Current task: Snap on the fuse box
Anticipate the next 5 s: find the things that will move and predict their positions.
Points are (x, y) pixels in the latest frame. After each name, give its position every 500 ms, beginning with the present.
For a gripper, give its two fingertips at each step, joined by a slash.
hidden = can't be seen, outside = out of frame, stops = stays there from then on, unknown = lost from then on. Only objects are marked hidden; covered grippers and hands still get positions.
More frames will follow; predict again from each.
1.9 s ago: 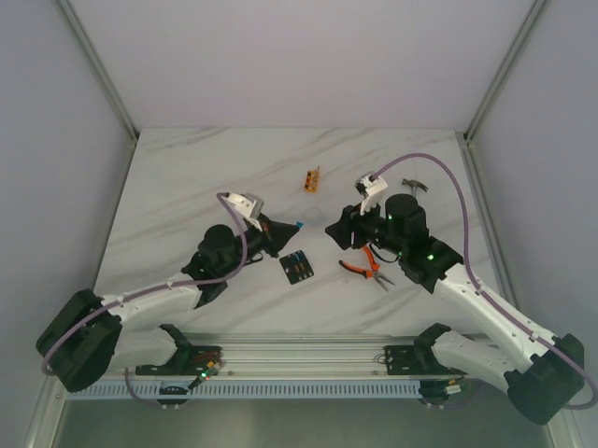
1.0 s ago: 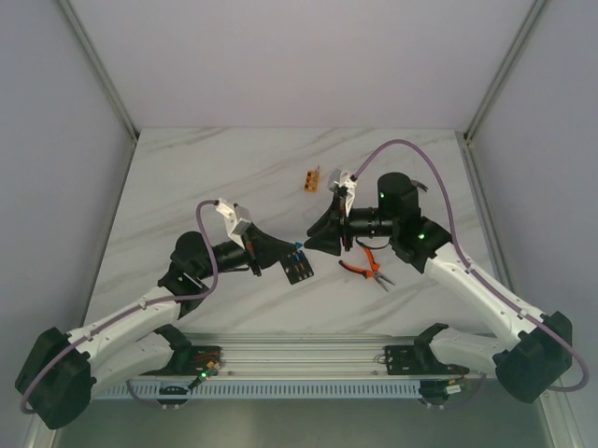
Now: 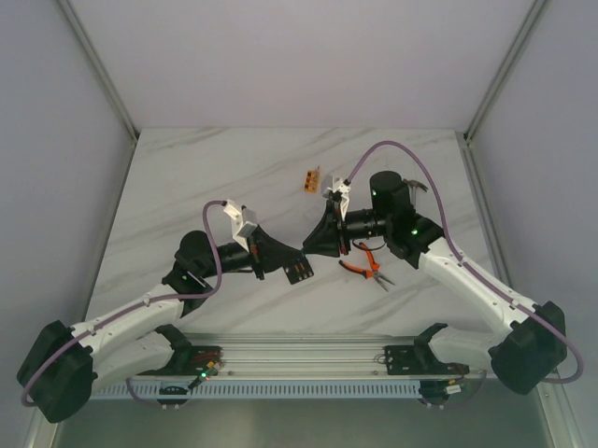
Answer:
left gripper: (301, 250)/(301, 254) (301, 250)/(301, 254) (296, 252)/(294, 259) (288, 256)/(282, 267) (283, 257)/(281, 270) (280, 258)/(283, 272) (279, 259)/(285, 273) (280, 259)/(285, 273) stops

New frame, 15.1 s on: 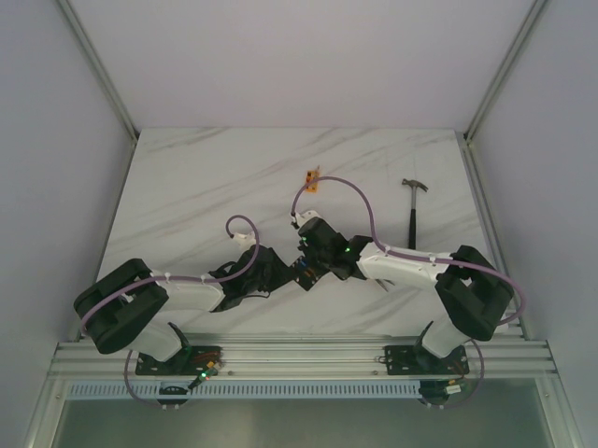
small blue fuse: (305, 263) (305, 263) (310, 263) (314, 262) (315, 263) hidden hidden hidden hidden (312, 242) (312, 242)
black fuse box: (307, 273) (309, 271) (314, 270) (318, 269) (321, 269) (321, 269) (320, 268) (317, 263) (315, 256) (315, 250) (315, 249)
left gripper: (290, 269)/(293, 278) (290, 268)/(295, 277) (297, 269)/(299, 277) (303, 269)/(302, 277) (305, 266)/(305, 274) (296, 258)/(304, 272) (282, 247)/(300, 269) (271, 241)/(297, 268) (282, 243)/(299, 263) (295, 246)/(302, 258) (300, 245)/(304, 256)
right gripper: (305, 259)/(308, 261) (305, 259)/(309, 261) (311, 258)/(315, 261) (318, 258)/(322, 260) (325, 258)/(330, 260) (324, 259)/(328, 262) (317, 261)/(322, 264) (308, 257)/(312, 262) (311, 248)/(316, 253) (316, 239)/(321, 244) (315, 238)/(320, 243)

